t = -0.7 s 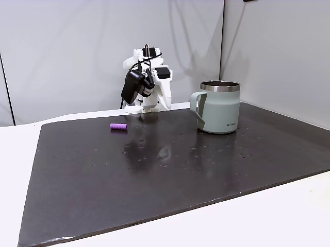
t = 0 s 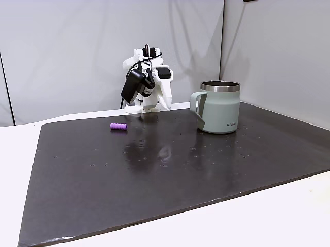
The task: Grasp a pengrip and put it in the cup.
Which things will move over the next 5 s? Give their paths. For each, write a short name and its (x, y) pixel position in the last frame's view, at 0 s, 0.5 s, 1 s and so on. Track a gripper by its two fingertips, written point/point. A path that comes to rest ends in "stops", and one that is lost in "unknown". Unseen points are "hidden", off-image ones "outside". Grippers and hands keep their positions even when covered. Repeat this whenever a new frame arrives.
purple pen grip: (119, 126) (119, 126) (119, 126) (119, 126) (119, 126) (119, 126) (119, 126) (119, 126) (120, 124) (133, 105) (167, 76)
white robot gripper: (169, 110)/(168, 110) (140, 101)/(139, 100) (116, 96)/(117, 95) (116, 104)/(117, 102) (116, 111)/(117, 110) (117, 116)/(118, 114) (116, 121)/(119, 116) (117, 128)/(120, 122) (120, 128)/(121, 124) (132, 108)/(133, 106) (167, 77)/(166, 77)

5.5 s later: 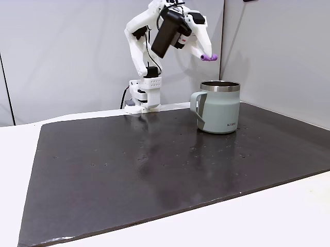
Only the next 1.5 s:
purple pen grip: (209, 58) (219, 66) (221, 67) hidden
white robot gripper: (210, 57)/(207, 60) (220, 66)/(217, 68) (224, 61)/(217, 68) (227, 58)/(217, 68)

